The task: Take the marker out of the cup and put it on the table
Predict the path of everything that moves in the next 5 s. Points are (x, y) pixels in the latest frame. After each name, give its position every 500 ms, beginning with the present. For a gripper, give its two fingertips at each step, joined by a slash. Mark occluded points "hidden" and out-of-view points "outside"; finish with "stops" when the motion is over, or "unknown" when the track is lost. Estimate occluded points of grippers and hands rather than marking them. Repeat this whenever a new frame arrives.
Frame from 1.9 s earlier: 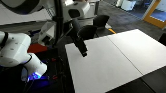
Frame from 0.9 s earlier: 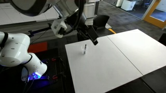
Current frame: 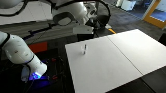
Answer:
gripper: (97, 30)/(87, 30) (93, 34)/(84, 35) (93, 35)/(84, 36) (88, 37)/(80, 38) (87, 42)/(79, 41) (86, 46)/(79, 45) (86, 45)/(80, 45) (86, 45)/(81, 45) (87, 46)/(83, 46) stops

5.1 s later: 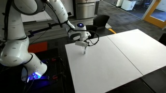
black and white marker: (85, 49) (85, 49) (85, 49) (86, 49) (86, 49) (86, 47) (88, 48) (89, 48) (91, 49) (93, 52) (95, 54)
gripper: (86, 47)/(83, 46) (87, 47)/(83, 47) (88, 48)/(84, 47) (87, 48)/(85, 48) (87, 48)/(86, 48) (87, 46)/(85, 45) (86, 42)/(85, 42) (89, 42)/(88, 42) (92, 47)/(90, 47) (94, 47)/(92, 47) (98, 52)/(97, 51)

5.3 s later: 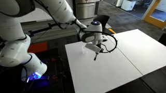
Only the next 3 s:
black and white marker: (96, 56) (97, 57) (98, 58) (98, 59) stops
gripper: (98, 54)/(97, 53) (99, 55)/(98, 54) (101, 56)/(99, 55) (100, 57)/(98, 56) (102, 54)/(97, 51) (101, 46)/(94, 43) (99, 44)/(92, 42)

